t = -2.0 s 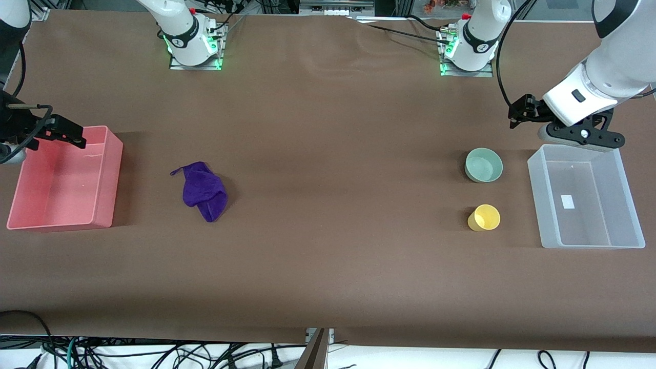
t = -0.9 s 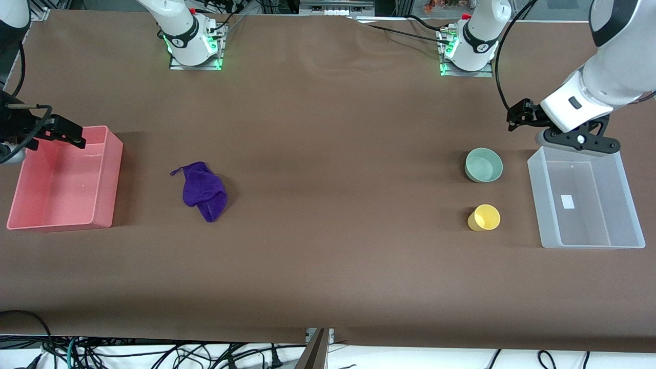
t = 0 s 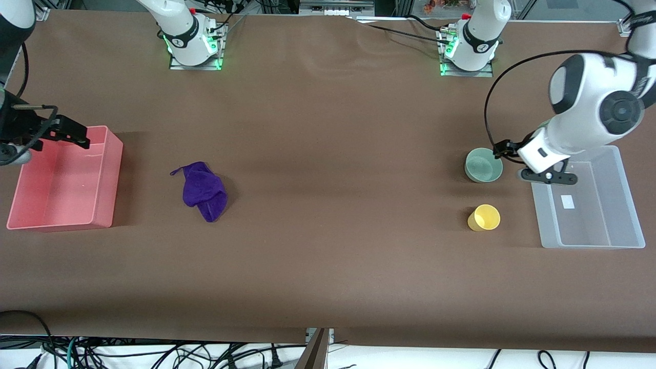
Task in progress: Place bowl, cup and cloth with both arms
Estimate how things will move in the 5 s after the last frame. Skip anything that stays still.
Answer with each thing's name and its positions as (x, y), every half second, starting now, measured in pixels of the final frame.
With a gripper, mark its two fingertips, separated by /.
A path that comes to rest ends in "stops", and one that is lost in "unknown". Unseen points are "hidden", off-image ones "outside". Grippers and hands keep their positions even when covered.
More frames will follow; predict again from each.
green bowl: (484, 165) (484, 165) (482, 165) (481, 169) (482, 160) (531, 144) (553, 155) (570, 172) (572, 180) stops
purple cloth: (203, 191) (203, 191) (203, 191) (203, 191) (203, 191) (206, 192) (181, 188) (153, 183) (101, 168) (69, 163) (61, 162)
robot's left gripper: (496, 156)/(528, 160) (483, 165)/(511, 170) (487, 173)/(505, 177) (494, 175)/(495, 176) (498, 166)/(499, 166) (544, 152)/(545, 152) (595, 149)/(595, 149) (595, 182)/(596, 182) (588, 191)/(590, 192) (588, 188)/(606, 199) (583, 178)/(613, 195)
robot's right gripper: (44, 146)/(87, 144) (76, 159)/(115, 155) (116, 180)/(150, 176) (164, 192)/(193, 189) (195, 185)/(222, 181) (201, 191)/(225, 187) (211, 192)/(215, 191) (161, 184)/(164, 183) (72, 162)/(75, 161) (43, 156)/(46, 155) (44, 159)/(47, 158)

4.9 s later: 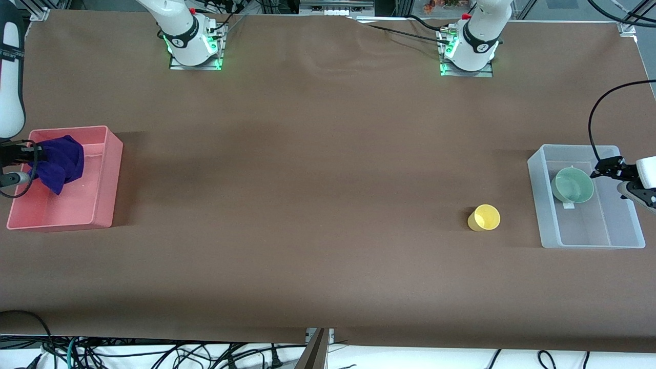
yellow cup: (484, 217) (484, 217) (484, 217) (484, 217) (484, 212) (505, 197) (545, 178) (577, 172) (570, 169) (571, 170) (573, 176)
purple cloth: (58, 163) (67, 161) (80, 175) stops
robot's left gripper: (592, 176)/(621, 195) (540, 187)/(571, 198) (490, 206)/(518, 206) (489, 218)/(511, 215) (489, 217)/(491, 216) (506, 194)/(507, 194) (577, 175)/(578, 175) (588, 175)/(589, 175) (581, 171)/(582, 171) (582, 172)/(583, 172) (585, 178)/(586, 179)
robot's right gripper: (42, 159)/(45, 158) (51, 157)/(54, 157) (30, 162)/(54, 156) (26, 165)/(63, 154) (74, 152)/(112, 149) (76, 149)/(116, 147) (40, 139)/(84, 138) stops

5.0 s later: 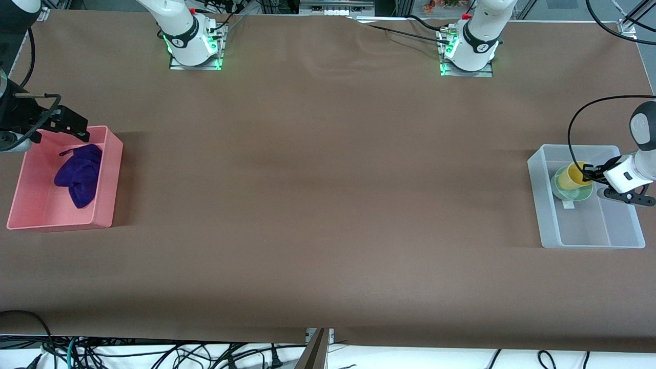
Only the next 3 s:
robot's left gripper: (585, 178)/(586, 179) (584, 179)/(595, 181) (587, 175)/(621, 184) (580, 159)/(620, 170) (556, 147)/(596, 159) (538, 138)/(577, 143) (529, 135)/(569, 140)

